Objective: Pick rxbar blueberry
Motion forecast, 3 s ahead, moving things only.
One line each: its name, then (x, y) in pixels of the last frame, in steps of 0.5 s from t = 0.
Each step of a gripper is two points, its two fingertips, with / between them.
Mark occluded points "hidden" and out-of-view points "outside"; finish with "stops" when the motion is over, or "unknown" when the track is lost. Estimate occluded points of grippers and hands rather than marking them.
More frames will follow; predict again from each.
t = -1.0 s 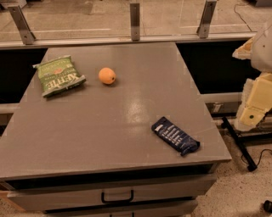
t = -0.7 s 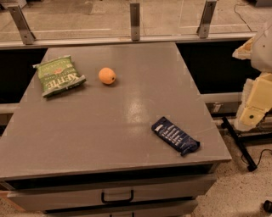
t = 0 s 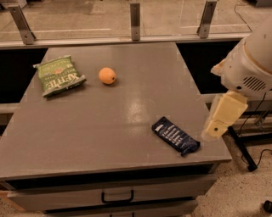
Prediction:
dark blue snack bar: (176, 136) (176, 136) (176, 136) (176, 136) (175, 136) (175, 130) (173, 120)
robot gripper: (207, 137)/(212, 71) (186, 148)/(196, 84) (173, 156)/(187, 95) (168, 148)/(178, 112) (164, 142)/(171, 123) (165, 136)/(170, 119) (162, 125)/(168, 108)

